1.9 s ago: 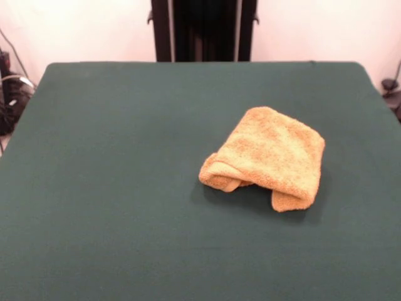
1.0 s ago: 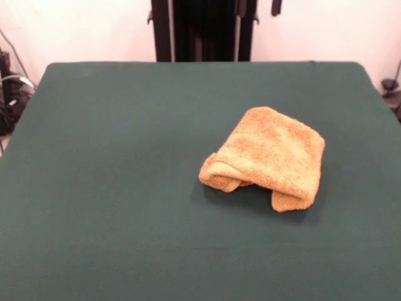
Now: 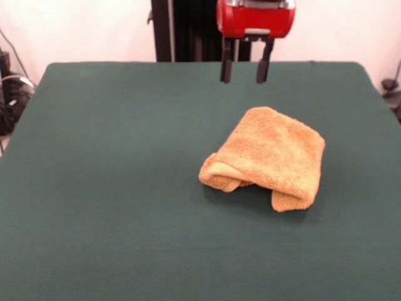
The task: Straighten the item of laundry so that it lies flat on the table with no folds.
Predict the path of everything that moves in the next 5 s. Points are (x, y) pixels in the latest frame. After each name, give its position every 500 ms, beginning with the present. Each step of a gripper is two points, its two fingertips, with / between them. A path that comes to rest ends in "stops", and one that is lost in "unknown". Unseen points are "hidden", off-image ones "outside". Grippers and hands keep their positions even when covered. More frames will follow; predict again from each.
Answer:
gripper: (225, 82)/(261, 82) (218, 83)/(256, 85) (199, 88)/(240, 89) (192, 105)/(231, 105) (191, 117)/(228, 116) (194, 125)/(230, 123) (198, 131)/(233, 128) (201, 133)/(236, 130) (210, 137)/(245, 133) (226, 144)/(262, 139) (248, 159)/(285, 154)

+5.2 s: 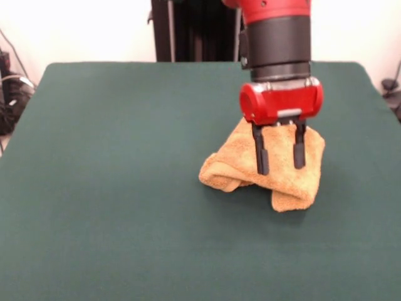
orange towel: (269, 157) (269, 157) (269, 157) (269, 157) (269, 157) (269, 157) (269, 157) (267, 154) (264, 150) stops
gripper: (263, 174)/(300, 168) (261, 192)/(296, 185) (248, 199)/(283, 193) (230, 210)/(265, 206) (226, 219)/(259, 216) (227, 224)/(258, 220) (225, 222)/(255, 219) (218, 212)/(248, 209) (208, 201)/(238, 199) (207, 201)/(237, 199) (207, 198)/(237, 196)

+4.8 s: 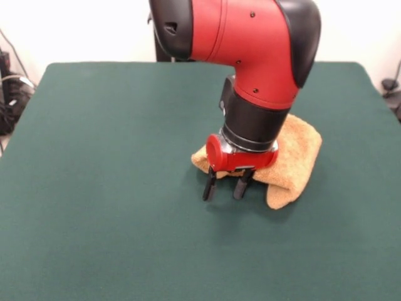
orange towel: (264, 150) (264, 149) (259, 139) (255, 134) (251, 133) (250, 133) (249, 133) (251, 133) (257, 134) (263, 137) (264, 137)
gripper: (207, 201)/(237, 199) (206, 192)/(236, 191) (193, 166)/(222, 165) (178, 144)/(208, 143) (168, 127)/(197, 126) (152, 116)/(181, 116) (153, 122)/(181, 120) (164, 122)/(191, 118) (180, 121)/(207, 115) (192, 126)/(219, 118) (197, 136)/(225, 127)

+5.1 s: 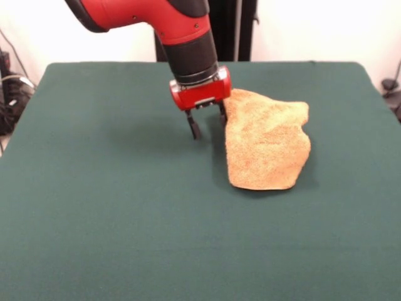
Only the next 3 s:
gripper: (198, 139)/(226, 129) (198, 140)/(226, 129) (209, 134)/(233, 122) (212, 131)/(238, 117) (218, 130)/(243, 115) (223, 131)/(248, 117) (225, 131)/(250, 117)

